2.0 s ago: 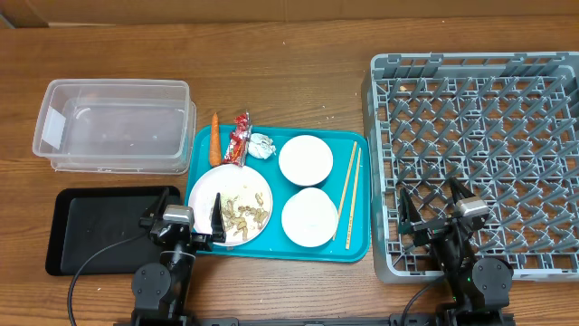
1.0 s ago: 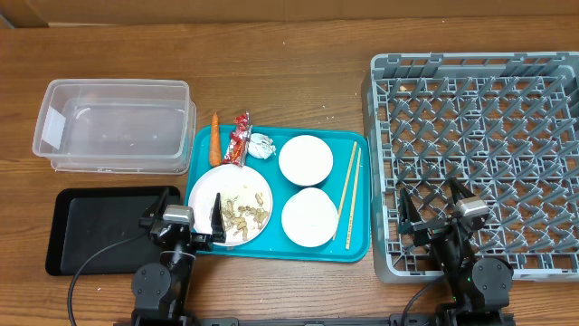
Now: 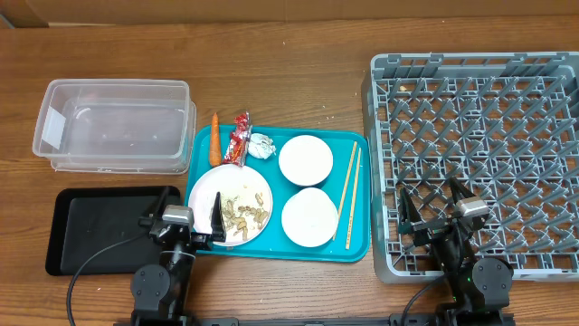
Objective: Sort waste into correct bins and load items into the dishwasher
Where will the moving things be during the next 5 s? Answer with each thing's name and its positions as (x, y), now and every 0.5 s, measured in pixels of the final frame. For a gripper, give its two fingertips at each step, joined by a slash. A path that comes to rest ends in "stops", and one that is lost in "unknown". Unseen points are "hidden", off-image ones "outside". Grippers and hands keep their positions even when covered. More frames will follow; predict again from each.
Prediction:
white cup: (309, 217) (309, 217) (309, 217) (309, 217) (309, 217) (309, 216) (314, 194) (330, 168) (344, 155) (352, 149) (359, 147)
robot's left gripper: (170, 188)/(219, 194) (196, 180)/(243, 206) (223, 141)/(264, 164) (287, 159)/(316, 167) (279, 189)/(297, 194) (292, 194)/(302, 197) (300, 191)/(300, 191) (306, 157)/(306, 157) (329, 143)/(329, 143) (332, 138)/(332, 138) (337, 140)/(337, 140)
robot's right gripper: (403, 190)/(449, 179) (409, 191)/(452, 179) (407, 176)/(450, 182) (393, 169)/(434, 179) (396, 173)/(437, 183) (396, 174)/(437, 184) (396, 175)/(437, 186) (371, 180)/(400, 176) (361, 190)/(370, 172) (363, 183)/(371, 165) (364, 175)/(378, 156)

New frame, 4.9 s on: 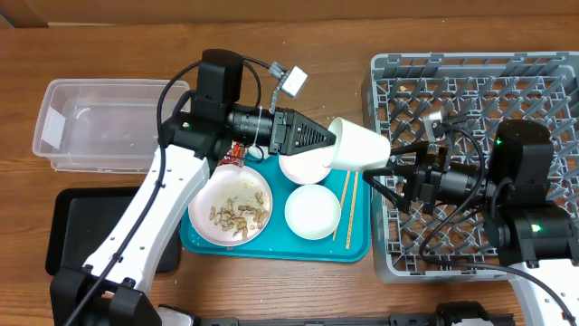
white cup: (358, 146) (363, 151) (387, 158) (411, 165) (435, 172) (481, 201) (481, 200) (502, 195) (508, 200) (489, 205) (447, 215)
robot's left gripper: (336, 140)/(336, 140) (340, 145)/(340, 145) (341, 149)/(341, 149) (339, 145)/(343, 152) (299, 120)/(303, 122) (300, 122)/(307, 121) (296, 138)/(316, 136) (293, 138)/(315, 137) stops
robot's right gripper: (364, 176)/(376, 157) (361, 179)/(377, 158) (362, 182)/(369, 153) (364, 176)/(372, 157) (435, 183)/(458, 196) (473, 201)/(497, 222) (479, 189)/(504, 210) (506, 191)/(530, 216) (522, 197)/(541, 224) (492, 186)/(514, 209) (429, 208)/(457, 222)

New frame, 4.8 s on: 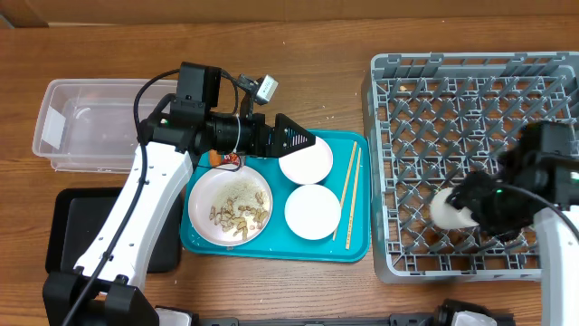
white cup: (453, 209) (438, 223) (423, 237) (413, 245) stops
white bowl: (312, 212) (312, 212) (312, 212) (312, 212) (312, 212) (312, 212) (316, 212) (319, 212) (333, 199) (396, 141) (470, 93)
robot's left gripper: (292, 141)/(314, 139) (292, 141)/(314, 139) (292, 141)/(314, 139) (287, 159)/(313, 159) (274, 187)/(311, 194) (184, 149)/(228, 129) (179, 157)/(223, 135) stops
robot's right gripper: (451, 202)/(478, 220) (414, 231)/(443, 244) (406, 214)/(444, 232) (424, 161)/(469, 185) (410, 175)/(447, 188) (338, 218)/(371, 210) (330, 212)/(354, 206) (336, 217)/(338, 217) (350, 196)/(350, 196) (459, 143)/(459, 143) (491, 116)/(491, 116)

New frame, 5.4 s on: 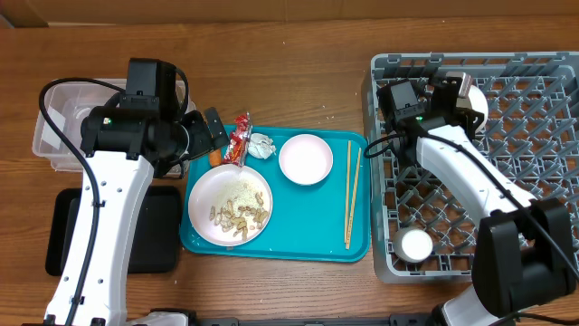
white bowl: (465, 108) (438, 121) (426, 129) (420, 135) (418, 137) (418, 137) hidden (417, 139) stops
pale pink bowl: (306, 160) (306, 160) (306, 160) (306, 160) (306, 163) (314, 154) (371, 95) (494, 82) (493, 110) (485, 126) (473, 131)
robot's right gripper: (481, 122)/(481, 122) (442, 132)/(460, 130) (387, 124)/(430, 124) (328, 162)/(356, 163) (318, 170)/(336, 173) (342, 166)/(342, 166) (423, 97)/(423, 97) (525, 104)/(525, 104) (507, 124)/(507, 124) (492, 136)/(494, 136) (479, 143)/(485, 143)

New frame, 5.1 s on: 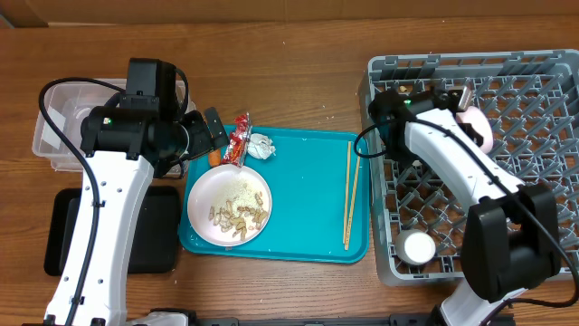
pale pink bowl: (471, 131) (465, 138) (457, 148) (450, 159) (449, 163) stops
wooden chopstick: (346, 192) (346, 192) (346, 192) (346, 192) (346, 192) (344, 193) (341, 194) (339, 180) (385, 156) hidden hidden
wooden chopstick: (353, 199) (353, 199) (353, 199) (353, 199) (353, 199) (355, 195) (357, 190) (344, 192) (338, 193) stops
robot's right gripper: (475, 144)/(481, 144) (466, 162)/(488, 164) (442, 145)/(475, 150) (370, 142)/(406, 145) (325, 170)/(346, 170) (331, 188)/(350, 187) (340, 193)/(343, 193) (340, 181)/(341, 181) (393, 142)/(394, 142) (360, 160)/(381, 158) (325, 180)/(344, 186)

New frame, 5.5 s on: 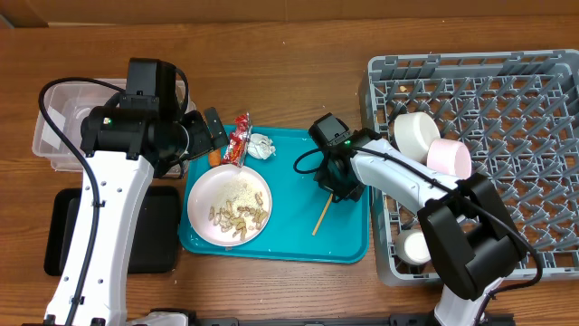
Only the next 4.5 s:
wooden chopstick: (333, 189) (350, 178) (374, 162) (398, 147) hidden hidden hidden hidden hidden hidden
robot's left gripper: (179, 157)/(223, 135) (179, 157)/(223, 135) (179, 157)/(223, 135) (179, 157)/(223, 135) (179, 157)/(223, 135) (179, 157)/(223, 135) (179, 157)/(223, 135) (179, 157)/(223, 135) (190, 144)/(230, 117) (223, 140)/(262, 135)
robot's right gripper: (332, 187)/(339, 190) (327, 184)/(328, 184) (395, 132)/(395, 132) (397, 142)/(398, 142) (381, 139)/(409, 136) (381, 180)/(431, 166) (400, 192)/(453, 180) stops

